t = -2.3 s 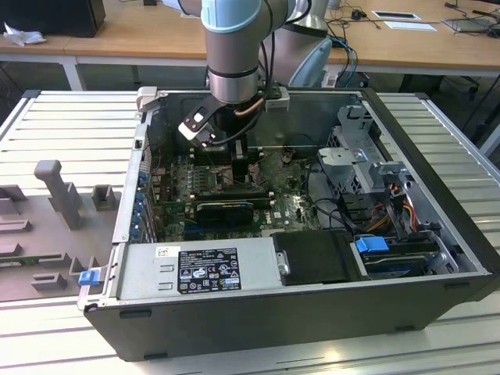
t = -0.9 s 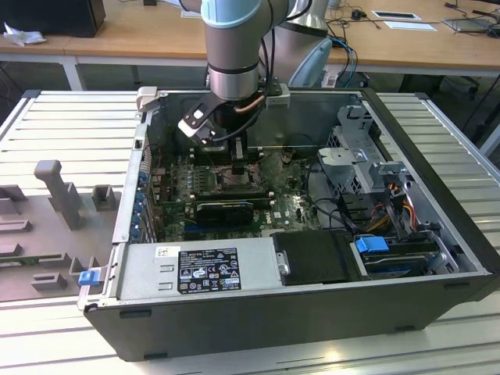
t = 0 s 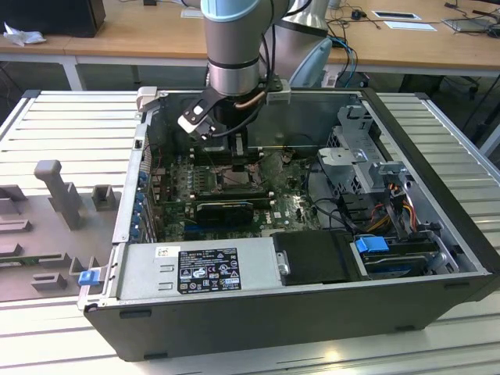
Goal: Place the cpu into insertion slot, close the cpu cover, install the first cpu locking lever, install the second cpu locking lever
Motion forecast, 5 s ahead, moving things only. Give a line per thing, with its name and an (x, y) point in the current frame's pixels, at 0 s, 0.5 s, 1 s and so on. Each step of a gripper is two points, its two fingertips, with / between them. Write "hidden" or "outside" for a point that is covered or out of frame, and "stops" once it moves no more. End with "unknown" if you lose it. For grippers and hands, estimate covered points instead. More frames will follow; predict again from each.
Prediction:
gripper: (239, 172)/(239, 171) (243, 171)/(243, 171) (243, 170)/(243, 170) (243, 167)/(243, 167) (243, 165)/(243, 165) (247, 165)/(247, 164) (247, 163)/(247, 162) (249, 162)/(249, 162) (252, 162)/(252, 161) stops

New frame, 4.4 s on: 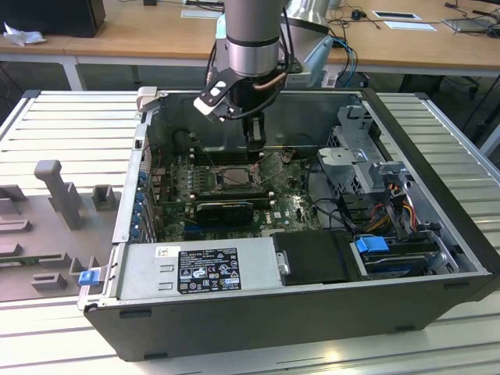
gripper: (252, 160)/(252, 159) (255, 159)/(255, 159) (256, 158)/(256, 158) (259, 158)/(259, 158) (261, 158)/(261, 157) (266, 157)/(266, 157) (270, 157)/(270, 157) (273, 157)/(273, 157) (275, 157)/(275, 157) (282, 157)/(282, 157) (287, 158)/(287, 157)

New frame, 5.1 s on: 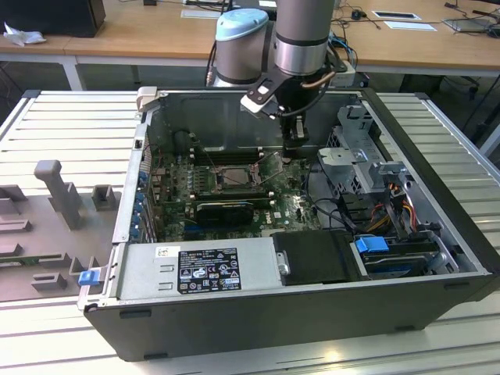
metal CPU socket cover: (270, 167) (269, 167) (269, 166) (268, 166) (266, 166) (265, 166) (264, 166) (257, 169) (250, 171) (244, 174) (237, 177)
gripper: (288, 158)/(288, 158) (292, 159)/(292, 159) (288, 162)/(288, 162) (285, 161)/(285, 161) (284, 161)/(284, 161) (282, 161)/(282, 161) (281, 161)/(281, 161) (276, 162)/(276, 161) (269, 162)/(269, 161) (262, 162)/(262, 162) (254, 163)/(254, 163)

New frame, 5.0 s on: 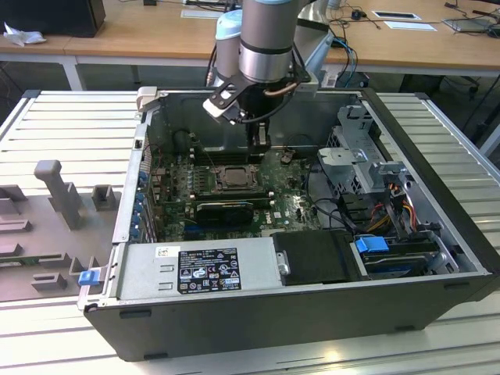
gripper: (254, 163)/(254, 163) (250, 167)/(250, 167) (246, 169)/(246, 169) (242, 169)/(242, 169) (236, 170)/(236, 169) (235, 170)/(235, 169) (235, 170)/(235, 169) (235, 168)/(235, 168) (235, 168)/(235, 167) (235, 164)/(235, 163) (235, 156)/(235, 156)

